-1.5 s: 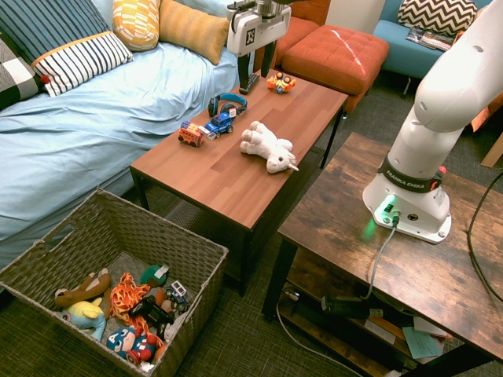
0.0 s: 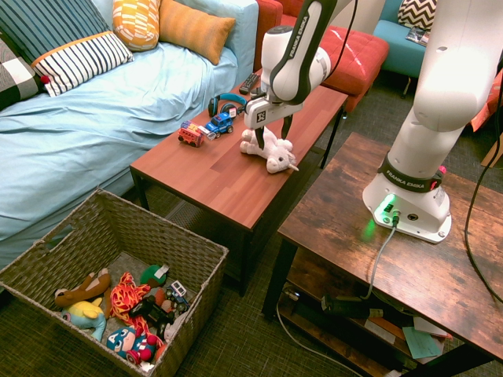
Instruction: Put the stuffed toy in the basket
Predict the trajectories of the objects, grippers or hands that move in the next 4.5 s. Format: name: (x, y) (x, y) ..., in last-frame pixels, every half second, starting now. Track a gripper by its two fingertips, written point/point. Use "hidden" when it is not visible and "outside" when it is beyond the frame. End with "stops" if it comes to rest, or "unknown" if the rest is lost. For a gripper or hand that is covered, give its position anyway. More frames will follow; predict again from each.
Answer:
white plush unicorn: (268, 147) (268, 147) (270, 147) (257, 133) (223, 124) (185, 128) (142, 173) (113, 232) (116, 251) (127, 273)
robot gripper: (262, 149)/(283, 139) (258, 157)/(280, 146) (263, 158)/(280, 147) (255, 144)/(267, 133) (224, 133)/(235, 122) (187, 136)/(198, 124) (143, 182)/(155, 169) (113, 240)/(125, 229) (115, 258)/(127, 246) (113, 261)/(129, 245)

